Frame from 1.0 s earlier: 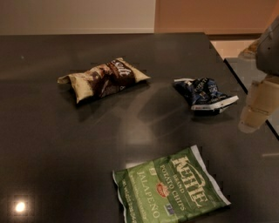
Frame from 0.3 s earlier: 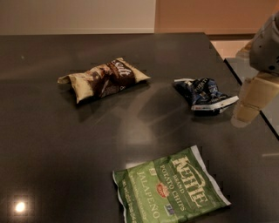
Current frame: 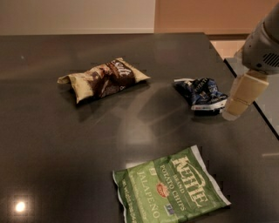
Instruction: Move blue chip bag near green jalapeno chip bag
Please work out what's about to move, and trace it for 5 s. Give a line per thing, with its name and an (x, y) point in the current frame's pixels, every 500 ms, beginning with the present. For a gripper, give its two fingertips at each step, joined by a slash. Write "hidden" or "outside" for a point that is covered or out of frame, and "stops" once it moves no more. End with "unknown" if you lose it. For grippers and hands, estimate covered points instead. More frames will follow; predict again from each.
blue chip bag: (205, 95) (205, 95) (205, 95) (205, 95) (205, 95) (205, 95) (206, 93) (207, 91) (205, 88) (196, 94) (180, 105)
robot gripper: (228, 117)/(236, 57) (218, 110)/(233, 59) (209, 108)/(227, 65) (203, 111)/(220, 72) (200, 114)/(217, 78) (200, 114)/(214, 83) (202, 108)/(210, 88) (202, 103)/(207, 92) (202, 100)/(205, 91) (198, 108)/(201, 98) (188, 120)/(191, 108)

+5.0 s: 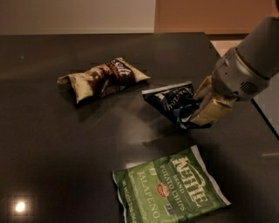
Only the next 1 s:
blue chip bag: (180, 105) (168, 113) (164, 116)
robot gripper: (188, 120)/(191, 108) (180, 129)/(182, 114) (177, 133)/(179, 116)

